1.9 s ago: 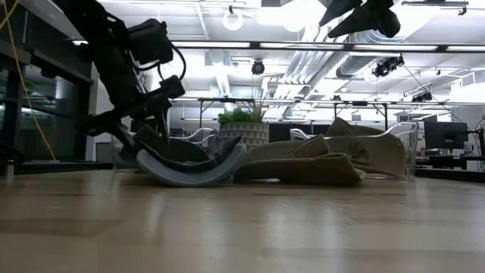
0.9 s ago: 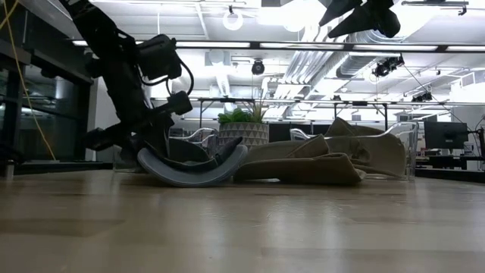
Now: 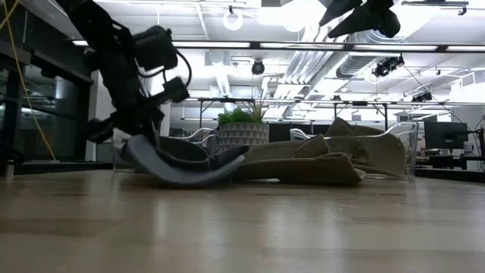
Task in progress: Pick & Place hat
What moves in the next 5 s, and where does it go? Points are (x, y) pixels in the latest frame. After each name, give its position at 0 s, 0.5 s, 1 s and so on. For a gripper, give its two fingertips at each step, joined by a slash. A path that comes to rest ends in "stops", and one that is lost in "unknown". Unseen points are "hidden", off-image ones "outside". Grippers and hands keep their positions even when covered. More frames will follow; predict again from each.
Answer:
dark gray cap: (183, 162) (205, 112) (208, 32) (205, 11) (202, 17) (197, 22) (184, 31) (172, 40) (163, 45) (163, 61) (163, 77)
robot's left gripper: (159, 155)/(159, 154) (172, 99)/(172, 99) (181, 31)/(181, 31) (176, 11)/(176, 11) (174, 14)/(174, 14) (174, 22)/(174, 22) (161, 34)/(161, 34) (154, 35)/(154, 35) (151, 36)/(151, 36) (159, 53)/(159, 53) (162, 67)/(162, 67)

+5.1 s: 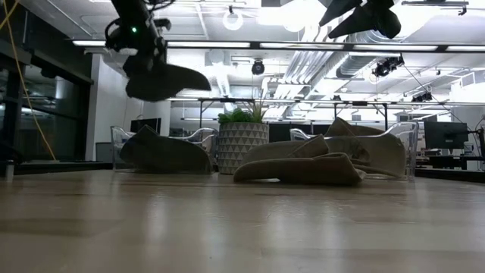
dark gray cap: (163, 80) (166, 90) (170, 99) (170, 117) (163, 131) (163, 141) (162, 148) (162, 148) (163, 145) (163, 142) (164, 139)
robot's left gripper: (162, 72)/(162, 72) (169, 78)/(169, 78) (174, 79)/(174, 79) (166, 108)/(166, 108) (163, 116)/(163, 116) (159, 132)/(159, 132) (158, 141)/(158, 141) (157, 143)/(160, 140) (161, 138)/(168, 130) (169, 123)/(177, 113) (165, 126)/(174, 116)

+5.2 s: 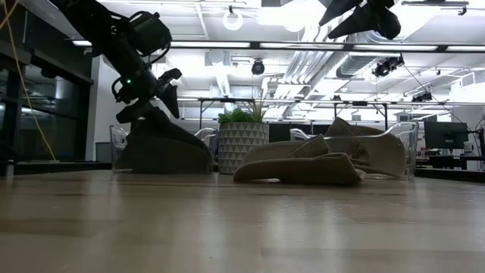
robot's left gripper: (168, 127)/(176, 117) (170, 127)/(180, 117) (173, 102)/(181, 90) (169, 102)/(179, 91) (159, 111)/(170, 101) (178, 97)/(189, 84) (183, 83)/(195, 65) (185, 78)/(196, 56) (208, 107)/(215, 96) (216, 129)/(227, 120) (233, 146)/(253, 133)
robot's right gripper: (319, 26)/(328, 37) (319, 26)/(328, 37) (319, 26)/(328, 37) (319, 26)/(328, 37) (319, 26)/(328, 37) (319, 26)/(328, 37) (315, 45)/(319, 55) (313, 73)/(318, 81) (314, 69)/(325, 83) (322, 64)/(334, 79) (339, 70)/(346, 84)

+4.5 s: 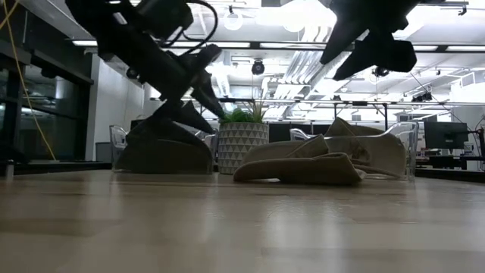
tan cap: (299, 162) (299, 162) (299, 162) (299, 162) (299, 162) (299, 162) (302, 162) (311, 164) (322, 165) (342, 168) (364, 150)
robot's left gripper: (216, 129)/(227, 120) (233, 146)/(253, 133) (232, 153)/(251, 141) (236, 153)/(253, 142) (240, 161)/(258, 151) (253, 160)/(271, 148) (252, 162)/(268, 152) (252, 165)/(253, 165) (254, 168)/(254, 168) (254, 175)/(254, 175) (302, 135)/(302, 135)
robot's right gripper: (322, 64)/(334, 79) (339, 70)/(346, 84) (378, 68)/(380, 85) (389, 63)/(391, 82) (388, 63)/(390, 82) (388, 61)/(390, 81) (387, 61)/(389, 80) (386, 60)/(390, 80) (375, 67)/(392, 85) (365, 69)/(384, 86) (359, 71)/(380, 87)

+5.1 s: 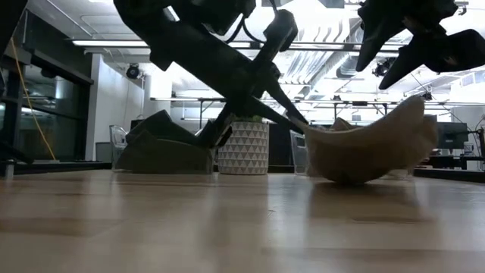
tan cap: (369, 145) (369, 151) (370, 157) (370, 164) (370, 164) (370, 164) (368, 163) (351, 163) (331, 163) (340, 151) (368, 132)
robot's left gripper: (307, 128)/(307, 128) (300, 139)/(313, 121) (296, 143)/(315, 119) (292, 147)/(311, 123) (287, 152)/(307, 129) (286, 153)/(306, 130) (285, 154)/(305, 131) (283, 155)/(304, 132) (282, 156)/(303, 132) (282, 153)/(302, 128) (294, 131)/(313, 103)
robot's right gripper: (361, 71)/(381, 87) (365, 74)/(385, 89) (385, 63)/(406, 90) (384, 107)/(412, 135) (456, 145)/outside (415, 145)/(446, 155) (423, 166)/(456, 175) (389, 169)/(415, 177) (384, 167)/(387, 168) (408, 159)/(408, 159) (455, 109)/(455, 109)

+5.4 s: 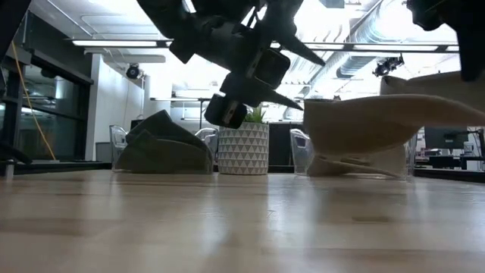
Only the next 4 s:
tan cap: (390, 116) (392, 99) (393, 82) (396, 72) (376, 37) hidden (330, 0) (336, 2) (342, 16)
robot's left gripper: (306, 103)/(324, 71) (269, 80)/(285, 50) (243, 19)/outside (193, 39)/(198, 19) (158, 67)/(162, 48) (141, 88)/(145, 69) (135, 110)/(141, 91) (133, 114)/(139, 94) (132, 116)/(138, 96)
robot's right gripper: (471, 79)/(471, 79) (475, 63)/(475, 64) (468, 60)/(468, 60) (466, 53)/(466, 53) (440, 35)/(440, 35) outside outside outside (385, 5)/(385, 5)

